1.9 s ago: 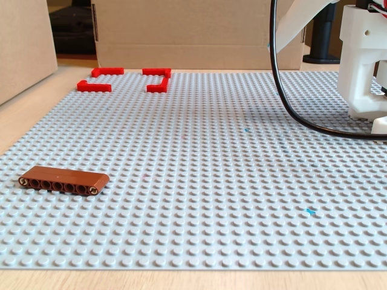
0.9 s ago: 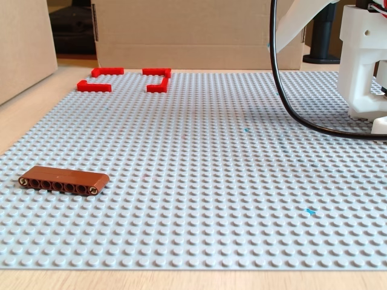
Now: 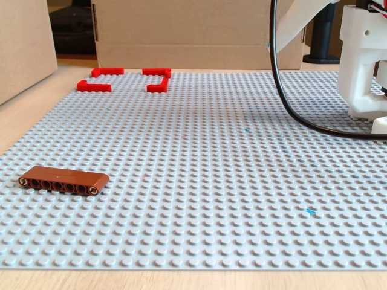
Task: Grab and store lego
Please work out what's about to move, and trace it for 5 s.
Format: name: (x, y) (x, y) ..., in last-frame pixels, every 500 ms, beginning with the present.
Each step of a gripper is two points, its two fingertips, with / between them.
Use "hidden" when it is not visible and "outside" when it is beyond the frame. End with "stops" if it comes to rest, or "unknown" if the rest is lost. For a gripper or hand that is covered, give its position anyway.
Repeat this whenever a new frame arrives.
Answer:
brown Lego Technic beam: (64, 180) (64, 180) (64, 180) (64, 180) (64, 180) (64, 180) (64, 180) (56, 189) (51, 166) (38, 65) (63, 22)
white robot gripper: (271, 51)/(273, 49) (247, 24)/(253, 23) (189, 15)/(197, 14) (82, 48)/(97, 47) (55, 130)/(81, 116) (53, 177)/(81, 154) (56, 201)/(81, 172) (51, 203)/(71, 181) (45, 176)/(64, 159) (30, 72)/(52, 62) (60, 27)/(76, 21)

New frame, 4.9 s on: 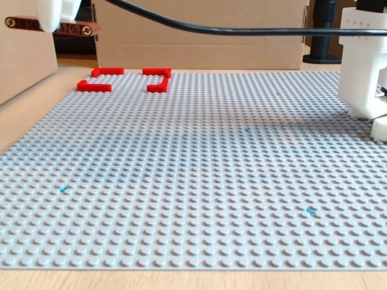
brown Lego Technic beam: (53, 26) (107, 8) (119, 25) (130, 41) (137, 68) (137, 74) (137, 79) stops
white robot gripper: (49, 31)/(67, 24) (106, 13)/(115, 8) (119, 30)/(125, 24) (131, 46)/(135, 40) (137, 73)/(141, 67) (143, 70)/(147, 62) (140, 41)/(145, 36) (131, 1)/(137, 0) outside outside (283, 25)/(285, 23)

